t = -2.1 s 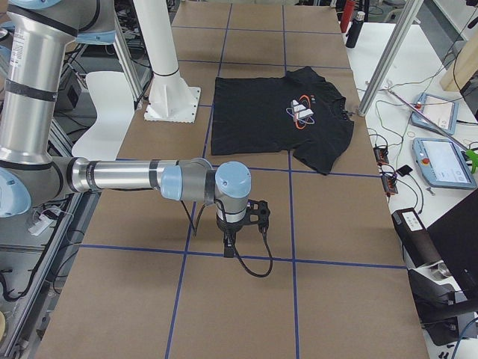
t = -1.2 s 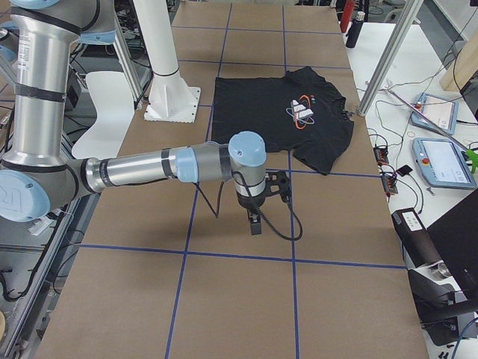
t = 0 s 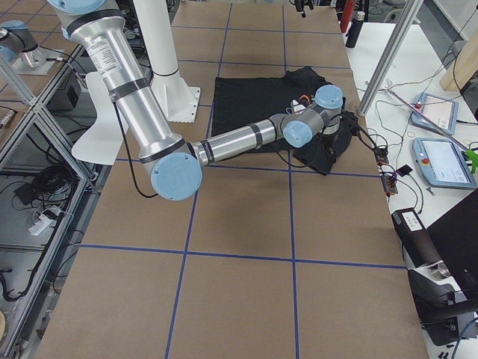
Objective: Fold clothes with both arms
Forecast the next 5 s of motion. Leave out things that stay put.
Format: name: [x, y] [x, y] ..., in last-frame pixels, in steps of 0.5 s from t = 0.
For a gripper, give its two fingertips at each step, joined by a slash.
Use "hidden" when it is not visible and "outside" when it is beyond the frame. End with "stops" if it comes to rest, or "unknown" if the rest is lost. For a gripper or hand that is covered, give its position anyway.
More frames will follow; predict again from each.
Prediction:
robot's left gripper: [311, 10]/[304, 18] [310, 24]/[303, 32] [310, 25]/[303, 32] [310, 25]/[303, 32] [310, 25]/[304, 32] [310, 25]/[303, 32] [310, 25]/[303, 32] [312, 27]/[306, 34] [312, 42]/[309, 50] [309, 57]/[308, 63] [311, 62]/[311, 67]
robot's right gripper: [322, 145]/[329, 163] [327, 154]/[332, 171] [325, 162]/[329, 176] [326, 166]/[329, 177] [326, 171]/[326, 172] [327, 145]/[327, 145] [322, 115]/[322, 115] [320, 107]/[320, 112] [321, 105]/[323, 118] [319, 123]/[324, 137] [318, 127]/[324, 142]

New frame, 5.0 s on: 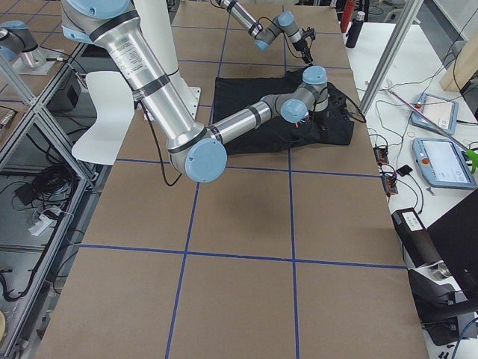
robot's left gripper: [311, 62]/[311, 67] [310, 64]/[310, 69] [309, 65]/[309, 69] [309, 66]/[309, 68] [310, 67]/[310, 67] [309, 67]/[309, 67] [313, 82]/[313, 82] [315, 85]/[315, 85] [295, 66]/[297, 71] [256, 68]/[254, 73] [231, 72]/[229, 78]
robot's right gripper: [318, 127]/[324, 142] [317, 128]/[323, 143] [318, 127]/[324, 142] [318, 127]/[324, 142] [318, 127]/[324, 141] [318, 126]/[324, 141] [318, 126]/[324, 140] [317, 125]/[323, 139] [299, 116]/[303, 131] [262, 121]/[263, 136] [236, 132]/[235, 148]

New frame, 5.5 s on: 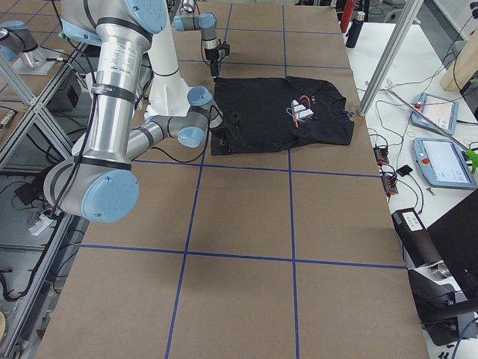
robot's right gripper: [230, 136]/[231, 152] [231, 136]/[231, 152] [230, 135]/[230, 152] [230, 136]/[230, 152] [229, 137]/[229, 154] [221, 147]/[220, 162] [220, 148]/[219, 158] [217, 149]/[217, 157] [215, 151]/[215, 156] stops

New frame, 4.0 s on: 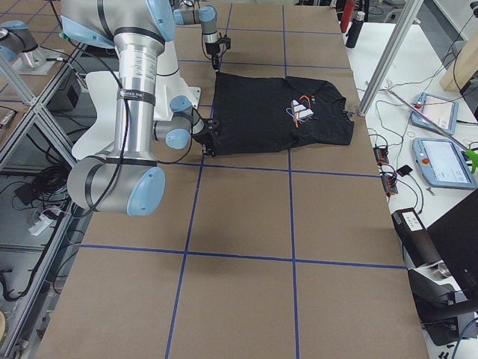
black printed t-shirt: [279, 114] [278, 114] [278, 113] [271, 111] [257, 107] [244, 103] [255, 106] [264, 108] [268, 110] [271, 110] [272, 110]
robot's left gripper: [218, 76]/[218, 76] [218, 75]/[218, 75] [218, 75]/[218, 75] [214, 66]/[214, 66] [202, 49]/[202, 49] [201, 41]/[201, 41] [235, 55]/[235, 55] [259, 47]/[259, 47] [275, 52]/[275, 52] [288, 63]/[288, 63] [290, 66]/[290, 66]
robot's right gripper: [215, 151]/[215, 156] [215, 151]/[214, 155] [214, 154]/[214, 154] [214, 137]/[214, 137] [190, 113]/[190, 113] [189, 104]/[189, 104] [238, 123]/[237, 123] [263, 118]/[263, 118] [279, 114]/[279, 115] [288, 125]/[288, 125] [295, 132]/[295, 132]

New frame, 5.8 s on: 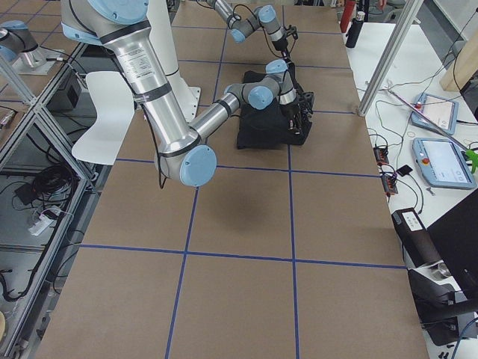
black printed t-shirt: [273, 110] [273, 111] [273, 112] [273, 113] [273, 113] [273, 113] [276, 103] [282, 97] [290, 93] [297, 89] [297, 89]
robot's left gripper: [291, 66]/[291, 66] [288, 61]/[287, 66] [272, 60]/[269, 66] [254, 69]/[251, 75] [249, 75]/[247, 79] [249, 76]/[249, 77] [272, 65]/[272, 65] [311, 57]/[311, 58] [324, 48]/[322, 53] [318, 34]/[314, 42] [316, 32]/[312, 40]
robot's right gripper: [300, 136]/[300, 137] [299, 123]/[298, 131] [295, 117]/[295, 130] [294, 116]/[294, 130] [294, 116]/[294, 129] [293, 116]/[293, 129] [290, 113]/[290, 127] [288, 112]/[288, 126] [285, 109]/[285, 123] [291, 100]/[289, 112] [283, 102]/[280, 113]

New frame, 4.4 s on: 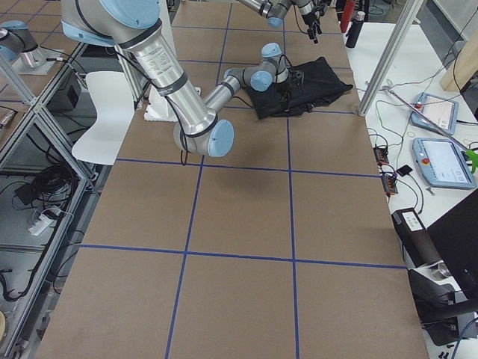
robot's right gripper: [291, 101]/[289, 113] [284, 101]/[282, 112] [280, 107]/[278, 115] [279, 109]/[277, 116] [279, 113]/[279, 116] [277, 114]/[277, 114] [272, 111]/[272, 111] [279, 106]/[279, 109] [292, 104]/[291, 114] [293, 109]/[293, 117] [294, 112]/[294, 115]

